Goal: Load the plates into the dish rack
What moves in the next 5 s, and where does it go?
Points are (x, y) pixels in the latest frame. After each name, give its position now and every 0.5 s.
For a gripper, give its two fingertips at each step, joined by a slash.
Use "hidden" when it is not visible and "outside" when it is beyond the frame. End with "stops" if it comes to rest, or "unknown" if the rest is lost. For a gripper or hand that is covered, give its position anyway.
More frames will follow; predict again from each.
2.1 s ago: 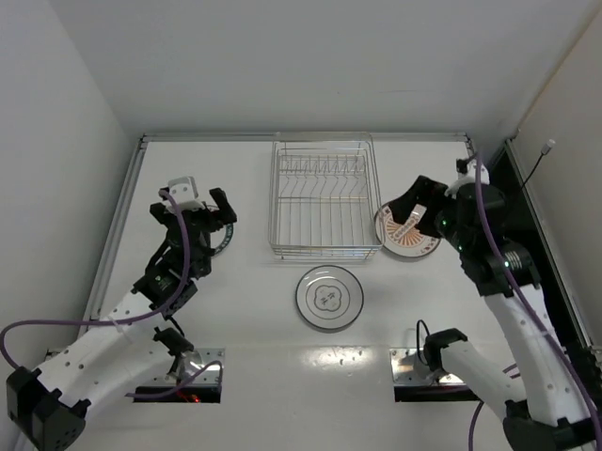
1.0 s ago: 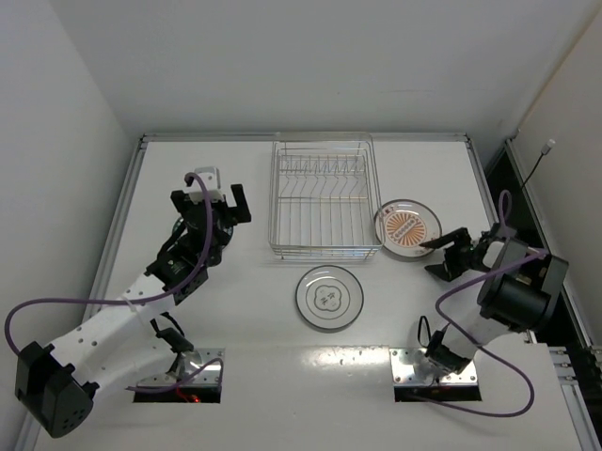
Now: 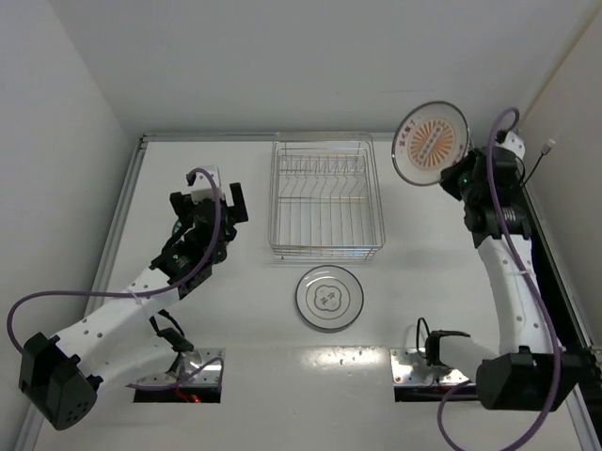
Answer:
orange sunburst plate: (431, 144) (399, 144) (386, 157) (383, 145) (374, 151) (366, 157) (365, 161) (363, 148) (363, 153) (366, 160) (363, 152)
robot's right gripper: (445, 172)/(445, 172) (409, 170)/(409, 171) (403, 177)/(403, 177) (398, 146)/(398, 146) (386, 164)/(386, 164) (378, 166)/(378, 166) (381, 169)/(381, 169) (380, 155)/(380, 155) (377, 162)/(377, 162) (382, 173)/(383, 173) (381, 158)/(382, 158)

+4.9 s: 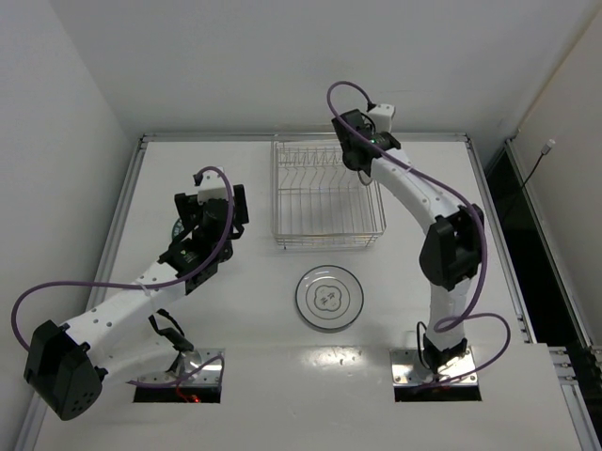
orange sunburst plate: (364, 150) (358, 161) (367, 174) stops
robot's right gripper: (382, 160)/(382, 160) (373, 169)/(376, 169) (389, 194)/(416, 198) (380, 246)/(408, 248) (375, 204)/(375, 204) (367, 192)/(367, 192) (366, 189)/(366, 189) (375, 194)/(375, 194) (373, 187)/(373, 187) (376, 178)/(376, 178) (380, 203)/(380, 203)

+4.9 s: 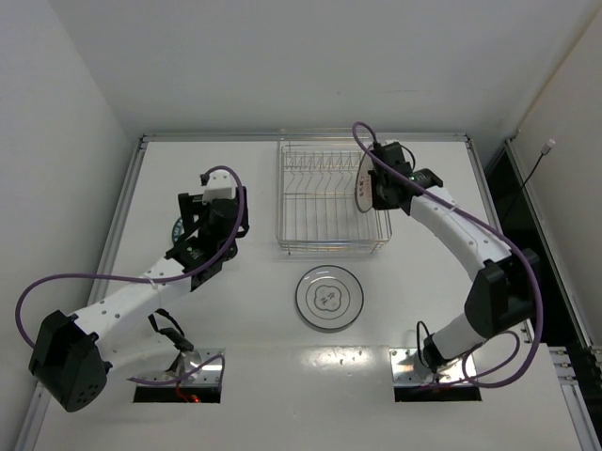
orange sunburst plate: (367, 178) (366, 171) (365, 164) stops
white plate with black outline: (329, 298) (329, 298) (329, 298) (329, 298) (329, 298) (329, 298) (329, 298) (329, 298) (329, 298) (328, 287) (338, 282)
robot's left gripper: (194, 206)/(230, 201) (194, 206)/(230, 201) (194, 206)/(230, 201) (194, 205)/(230, 200) (206, 202)/(241, 201) (221, 201)/(256, 205) (226, 202)/(261, 206) (225, 202)/(259, 206) (221, 201)/(256, 204) (216, 201)/(252, 202) (211, 197)/(247, 197)
robot's right gripper: (381, 202)/(381, 202) (377, 191)/(377, 191) (381, 184)/(383, 184) (391, 219)/(405, 220) (396, 204)/(400, 205) (385, 207)/(395, 211) (373, 308)/(382, 325) (370, 306)/(379, 325) (353, 295)/(363, 313) (355, 300)/(355, 300) (362, 292)/(362, 292)

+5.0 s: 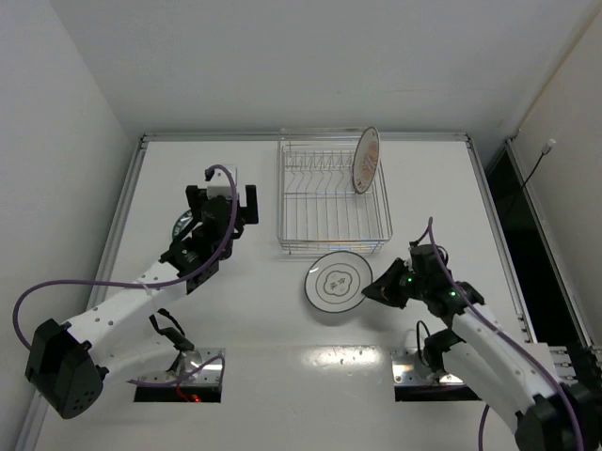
white plate with black outline: (339, 282) (377, 225) (382, 133) (350, 138) (344, 142) (344, 146) (348, 146) (350, 160) (356, 164) stops
green-rimmed plate: (202, 232) (202, 232) (202, 232) (202, 232) (202, 232) (202, 232) (202, 232) (202, 232) (202, 232) (202, 232) (188, 234)
robot's left gripper: (211, 197)/(247, 197) (209, 196)/(245, 196) (209, 201)/(245, 201) (201, 201)/(238, 199) (201, 202)/(238, 200) (202, 202)/(238, 201) (202, 203)/(239, 202) (202, 205)/(238, 204) (192, 205)/(225, 198) (215, 218)/(244, 217) (215, 231)/(225, 231)
robot's right gripper: (363, 292)/(363, 292) (417, 233)/(417, 233) (401, 139)/(401, 139) (367, 140)/(367, 140) (368, 141)/(368, 141) (370, 143)/(370, 143) (376, 145)/(376, 145) (361, 161)/(365, 161) (343, 176)/(367, 173) (330, 267)/(350, 260) (326, 268)/(346, 262)

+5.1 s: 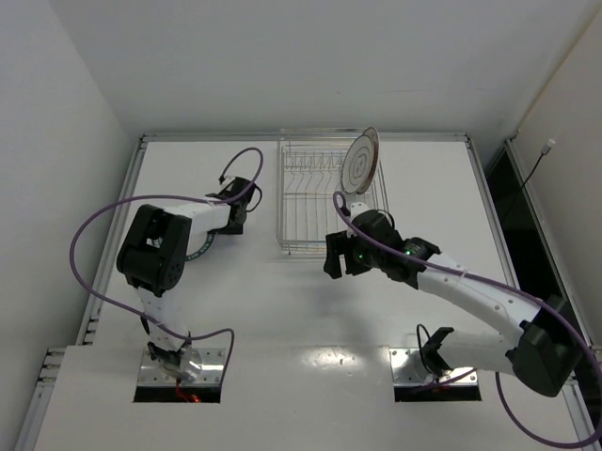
green-rimmed plate: (184, 234) (184, 235) (183, 235) (193, 215) (233, 174) (326, 122) (355, 148) (353, 154) (345, 162) stops
robot's left gripper: (215, 231)/(225, 232) (202, 227)/(225, 227) (195, 227)/(211, 225) (201, 229)/(202, 229) (244, 151)/(244, 151) (330, 118)/(330, 118) (355, 136)/(355, 136) (355, 142)/(355, 142) (349, 151)/(349, 151) (340, 161)/(358, 160) (302, 162)/(329, 171)
robot's right gripper: (326, 268)/(346, 262) (325, 270)/(346, 264) (325, 270)/(346, 264) (325, 269)/(346, 264) (350, 257)/(368, 256) (366, 256)/(383, 259) (370, 256)/(389, 259) (368, 257)/(389, 260) (366, 257)/(388, 261) (364, 258)/(387, 261) (355, 256)/(382, 259)

